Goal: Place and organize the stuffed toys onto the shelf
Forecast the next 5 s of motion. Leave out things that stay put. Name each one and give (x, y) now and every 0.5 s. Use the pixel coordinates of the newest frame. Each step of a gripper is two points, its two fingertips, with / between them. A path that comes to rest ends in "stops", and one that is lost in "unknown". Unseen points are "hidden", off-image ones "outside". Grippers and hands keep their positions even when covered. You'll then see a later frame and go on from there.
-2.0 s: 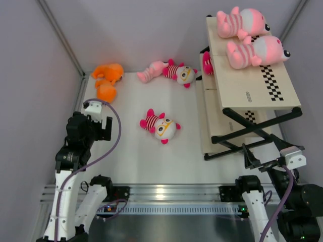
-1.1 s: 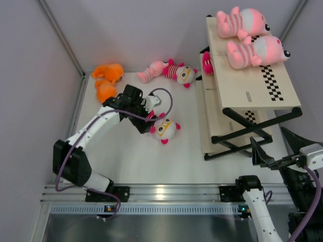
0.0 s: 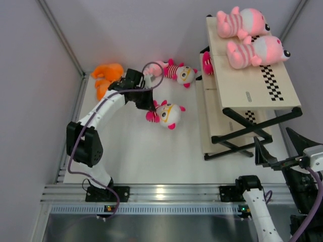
magenta striped plush with glasses: (166, 114) (194, 93) (205, 87) (219, 91) (231, 98) (232, 98) (232, 98) (232, 98) (232, 97) (232, 96) (231, 94)
robot's left gripper: (155, 110)/(155, 110) (183, 69)/(183, 69) (193, 86)/(193, 86) (209, 87)/(209, 87) (207, 84)/(214, 83) (196, 82)/(204, 87) (162, 65)/(169, 77) (197, 88)/(198, 102) (213, 92)/(212, 107) (214, 87)/(215, 103) (217, 93)/(217, 93)

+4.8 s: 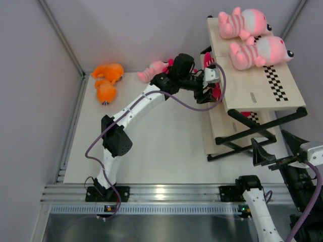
magenta striped plush with glasses: (232, 95) (230, 91) (228, 85) (226, 80) stops
robot's left gripper: (216, 88)/(216, 101) (215, 90)/(215, 90) (210, 80)/(210, 80) (206, 77)/(206, 77) (210, 78)/(210, 78) (201, 75)/(210, 83) (169, 62)/(179, 67) (162, 78)/(171, 82) (160, 68)/(169, 70) (162, 70)/(169, 71) (166, 71)/(166, 71)
robot's right gripper: (253, 136)/(282, 129) (254, 136)/(282, 129) (255, 136)/(284, 129) (256, 137)/(285, 130) (256, 137)/(285, 131) (257, 138)/(286, 131) (255, 138)/(284, 131) (252, 136)/(280, 129) (249, 128)/(276, 121) (247, 125)/(273, 118) (247, 125)/(274, 118)

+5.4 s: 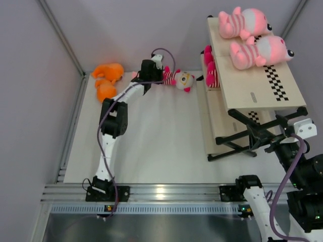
magenta striped plush with glasses: (178, 80) (166, 107) (164, 123) (162, 126) (161, 127) (161, 127) (162, 127) (165, 123) (183, 103) (207, 100) hidden
light pink striped plush: (148, 74) (140, 83) stops
robot's left gripper: (163, 78)/(163, 78) (153, 104)/(153, 104) (148, 126)/(148, 126) (147, 128)/(147, 128) (141, 129)/(147, 129) (104, 109)/(115, 107) stops
robot's right gripper: (248, 123)/(275, 114) (235, 109)/(254, 95) (205, 77)/(220, 58) (157, 139)/(166, 124) (147, 144)/(157, 129) (137, 136)/(149, 122) (141, 138)/(150, 127) (153, 131)/(153, 131) (167, 107)/(167, 107) (197, 102)/(198, 102) (213, 108)/(213, 107)

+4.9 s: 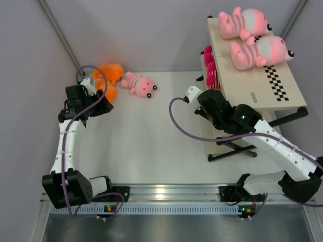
light pink striped plush: (139, 85) (139, 85) (139, 85) (139, 85) (139, 85) (139, 85) (140, 90) (142, 98) (143, 104) (144, 106) (144, 103)
robot's left gripper: (103, 109)/(112, 106) (103, 109)/(112, 106) (104, 109)/(113, 106) (105, 91)/(115, 91) (133, 84)/(146, 88) (143, 85)/(143, 85) (141, 85)/(141, 85) (143, 98)/(143, 98) (145, 102)/(145, 102) (146, 104)/(146, 104) (142, 104)/(148, 104)
robot's right gripper: (212, 107)/(213, 106) (214, 111)/(221, 102) (207, 114)/(217, 99) (196, 112)/(208, 93) (192, 113)/(205, 95) (188, 117)/(202, 99) (154, 137)/(157, 117) (139, 134)/(128, 125) (140, 120)/(128, 114) (142, 110)/(134, 105) (138, 108)/(138, 108)

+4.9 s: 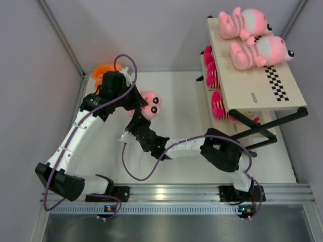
light pink striped plush: (144, 105) (142, 97) (177, 90) (233, 83) (266, 92) (264, 87) (259, 86) (257, 86) stops
robot's left gripper: (146, 104)/(146, 104) (120, 81)/(140, 85) (86, 59)/(112, 60) (94, 66)/(118, 69) (98, 68)/(122, 70) (99, 70)/(122, 72) (101, 70)/(123, 72) (103, 71)/(125, 73) (105, 71)/(126, 74) (107, 72)/(128, 75) (108, 73)/(129, 76)
robot's right gripper: (138, 106)/(138, 106) (134, 109)/(134, 108) (157, 94)/(157, 93) (211, 85)/(212, 83) (245, 91)/(246, 89) (239, 90)/(239, 87) (236, 93)/(245, 74) (228, 97)/(241, 73) (227, 101)/(240, 75) (229, 104)/(246, 76) (265, 76)/(301, 58)

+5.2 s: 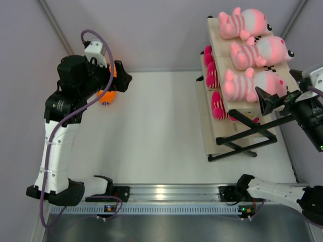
orange plush: (105, 91) (105, 91) (105, 91) (105, 91) (105, 91) (105, 91) (105, 91) (127, 89) (143, 121) (141, 129) (141, 131)
robot's left gripper: (110, 73)/(130, 77) (111, 74)/(131, 77) (111, 74)/(131, 77) (111, 75)/(130, 78) (110, 83)/(128, 87) (104, 94)/(118, 99) (105, 95)/(105, 95) (115, 98)/(115, 98) (129, 127)/(129, 127) (128, 135)/(128, 135) (127, 137)/(127, 137)
robot's right gripper: (257, 86)/(289, 70) (257, 90)/(286, 81) (270, 86)/(300, 80) (278, 85)/(311, 79) (277, 81)/(313, 72) (258, 85)/(289, 71) (257, 85)/(289, 71) (234, 79)/(261, 60) (176, 108)/(180, 80) (163, 141)/(158, 122) (160, 131)/(159, 112)

